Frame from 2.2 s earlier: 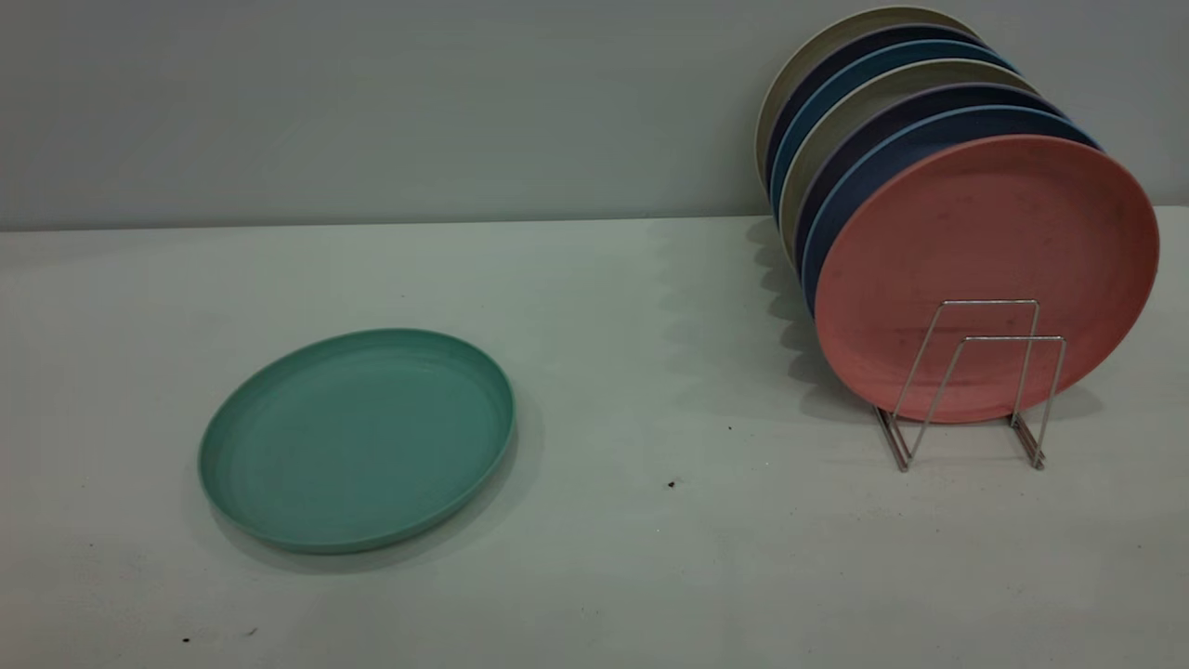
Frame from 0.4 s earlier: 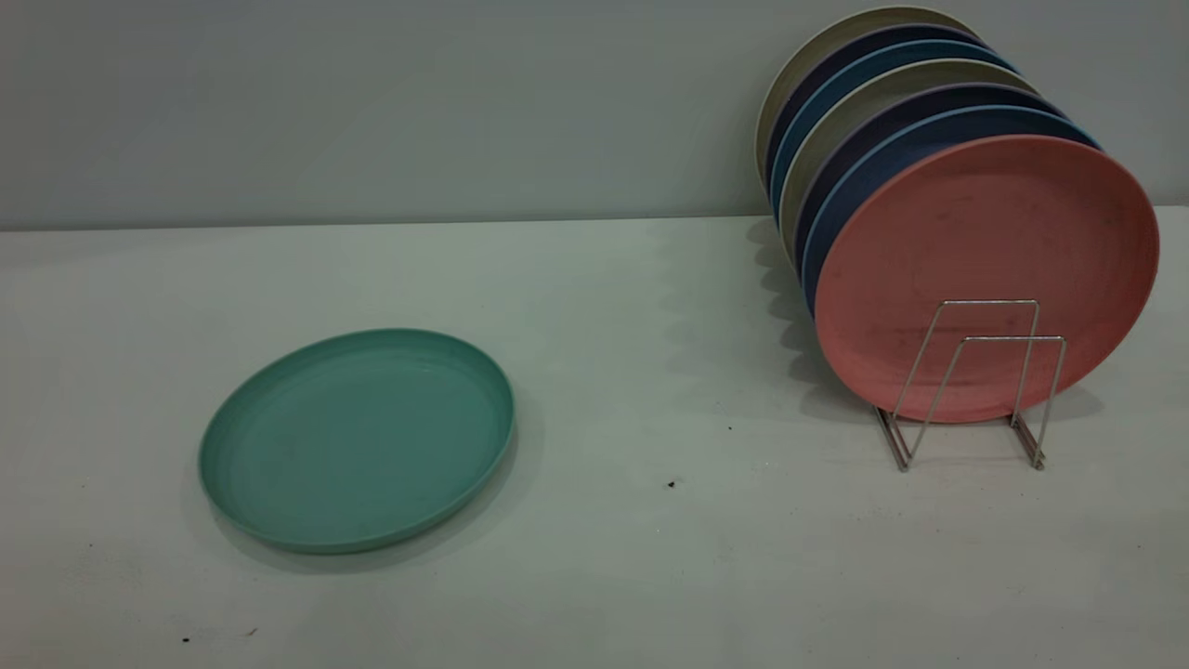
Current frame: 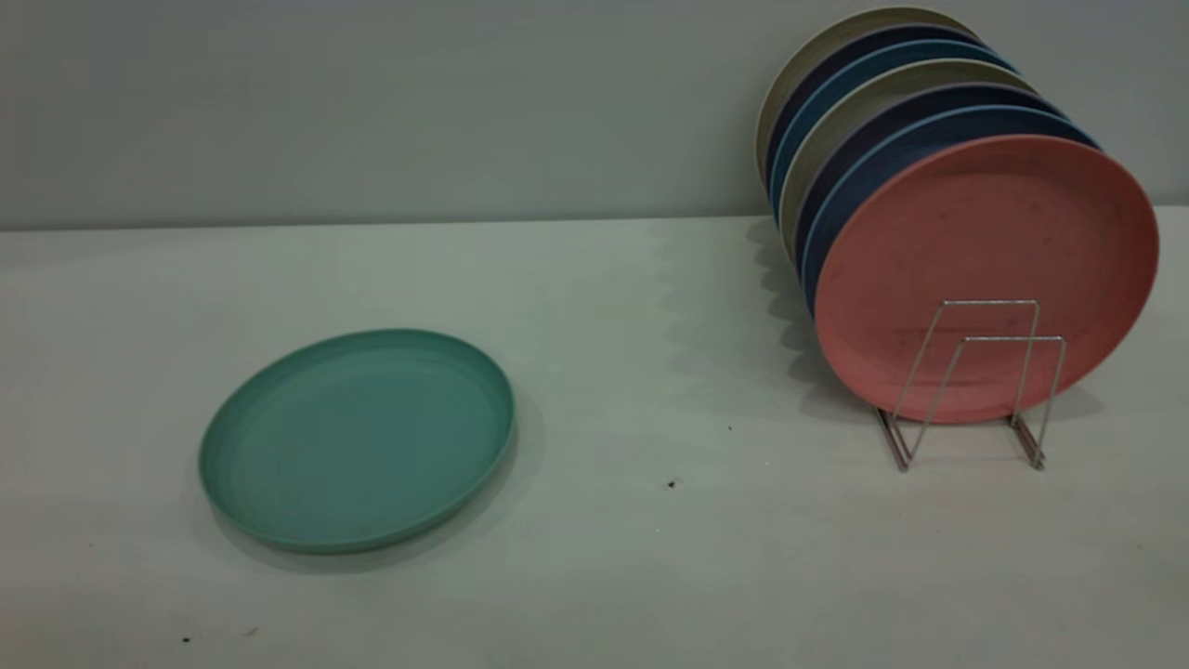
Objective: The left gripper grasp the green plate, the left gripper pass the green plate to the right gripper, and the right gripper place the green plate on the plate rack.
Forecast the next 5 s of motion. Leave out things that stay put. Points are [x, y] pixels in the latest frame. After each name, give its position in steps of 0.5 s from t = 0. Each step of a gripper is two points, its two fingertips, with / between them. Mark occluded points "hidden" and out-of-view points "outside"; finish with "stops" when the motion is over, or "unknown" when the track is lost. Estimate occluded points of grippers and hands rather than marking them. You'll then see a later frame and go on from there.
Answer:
green plate: [357, 440] [357, 440] [357, 440] [357, 440] [357, 440] [357, 440] [357, 440] [358, 440] [372, 453] [396, 448] [422, 359]
robot's left gripper: outside outside outside/[48, 408] [124, 439]/[181, 406] [149, 521]/[203, 489] [167, 491]/[217, 462] [198, 534]/[246, 506] [198, 524]/[246, 493] [233, 515]/[275, 483] [258, 497]/[260, 495] [268, 339]/[270, 337]
robot's right gripper: outside outside outside [1054, 250]/[1123, 239] [961, 271]/[1023, 262] [877, 328]/[936, 317] [877, 328]/[936, 318] [882, 329]/[942, 318] [882, 329]/[942, 318] [880, 328]/[940, 319] [854, 296]/[909, 302]

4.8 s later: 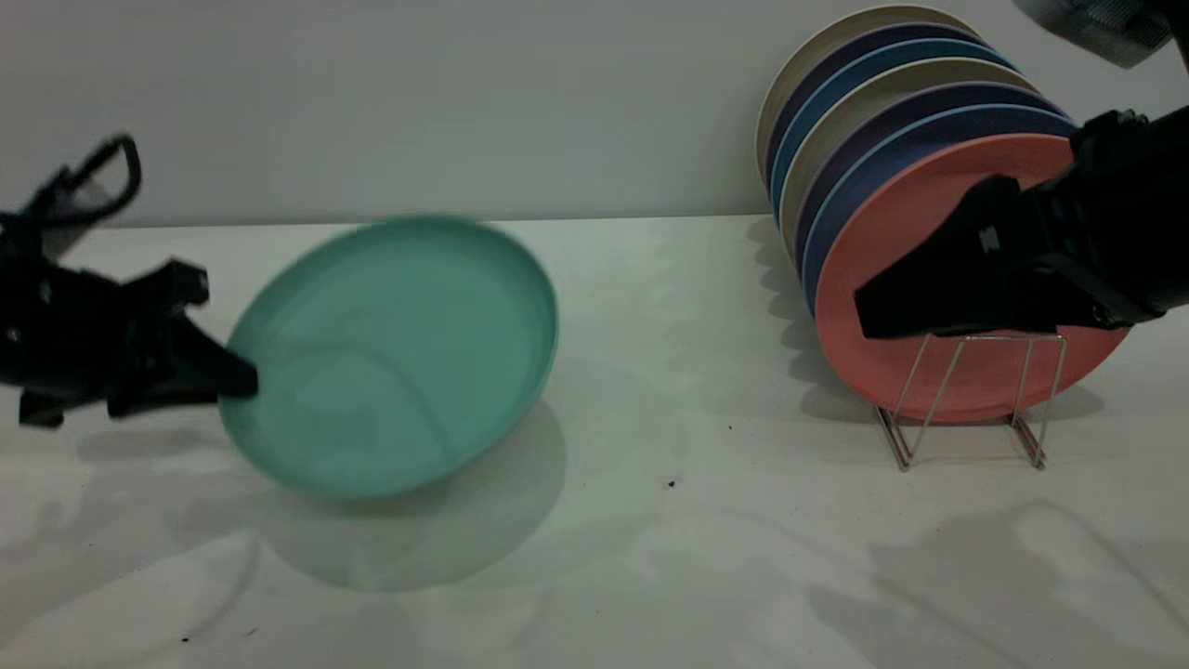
green plate: [388, 357] [492, 364] [596, 372] [646, 362] [680, 347] [793, 354] [919, 317] [1037, 153] [1036, 135] [1032, 165] [1029, 196]
robot's left gripper: [251, 380]/[252, 378] [355, 336]/[357, 335] [449, 369]/[450, 368] [477, 359]/[478, 358] [492, 350]/[494, 348] [298, 340]/[326, 291] [164, 376]/[199, 317] [155, 390]/[194, 332] stops
robot's right gripper: [862, 310]/[918, 311] [810, 293]/[860, 305] [776, 314]/[821, 331] [776, 321]/[815, 335] [787, 322]/[798, 327] [901, 328]/[907, 330] [1024, 253]/[1028, 245] [1150, 48]/[1152, 34] outside [1102, 60]/[1100, 49] [1090, 94]/[1088, 84]

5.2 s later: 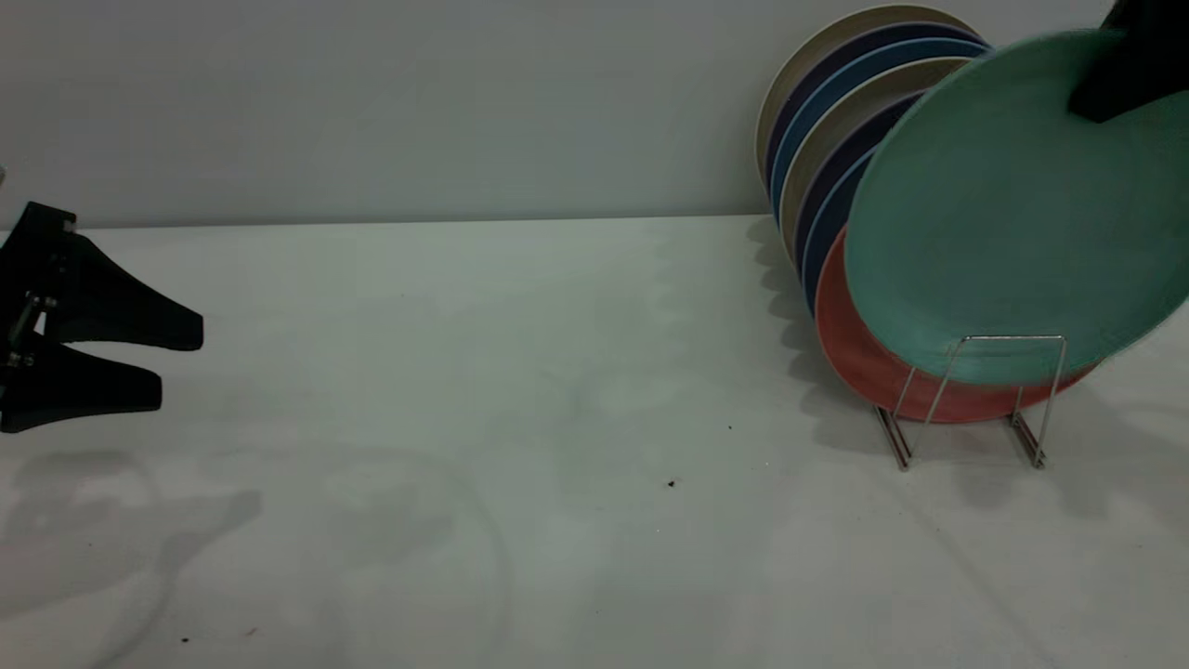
green plate: [1027, 208] [1014, 275] [1011, 312] stops
robot's left gripper: [156, 390]/[194, 332] [156, 387]/[194, 328] [134, 401]/[178, 349] outside/[29, 379] outside outside outside outside outside outside outside
robot's right gripper: [1079, 111]/[1077, 94] [1064, 148]/[1058, 111] [1041, 142]/[1078, 142] [1121, 215]/[1177, 227] outside outside outside outside outside outside outside

